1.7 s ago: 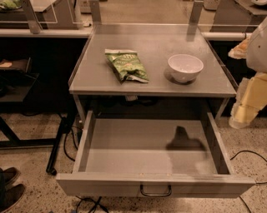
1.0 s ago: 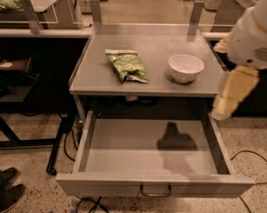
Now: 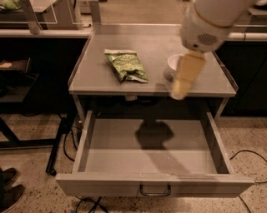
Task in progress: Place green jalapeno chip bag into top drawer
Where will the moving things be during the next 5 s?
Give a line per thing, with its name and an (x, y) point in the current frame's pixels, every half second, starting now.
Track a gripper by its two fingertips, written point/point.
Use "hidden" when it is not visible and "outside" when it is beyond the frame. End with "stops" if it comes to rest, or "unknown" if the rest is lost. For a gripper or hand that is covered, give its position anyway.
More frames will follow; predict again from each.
robot gripper: (177, 97)/(179, 33) (150, 87)/(152, 31) (140, 83)/(142, 32) (138, 82)/(140, 35) (139, 79)/(139, 40) (138, 80)/(138, 43) (137, 81)/(137, 46) (137, 81)/(137, 49) (136, 80)/(136, 52) (135, 77)/(135, 57) (135, 73)/(134, 61)

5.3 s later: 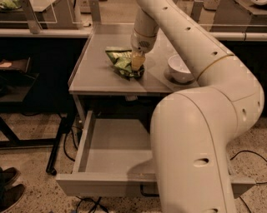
green jalapeno chip bag: (126, 62) (125, 56) (124, 50) (125, 50) (129, 58) (134, 69) (136, 73) (149, 99) (158, 128) (160, 142) (158, 144)
robot gripper: (135, 70)/(134, 64) (135, 63)/(134, 58) (135, 57)/(134, 52) (137, 58)/(136, 51) (142, 65)/(141, 59) (147, 76)/(145, 69) (150, 79)/(148, 72) (162, 106)/(160, 98) (171, 136)/(169, 127) (172, 151)/(170, 142) (169, 152)/(168, 144)

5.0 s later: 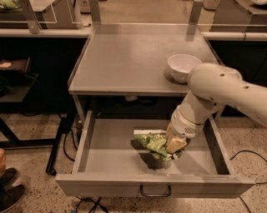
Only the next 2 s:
green jalapeno chip bag: (158, 144) (152, 146) (149, 147) stops
robot gripper: (169, 152)/(168, 144) (164, 153)/(162, 145) (159, 154)/(158, 146) stops

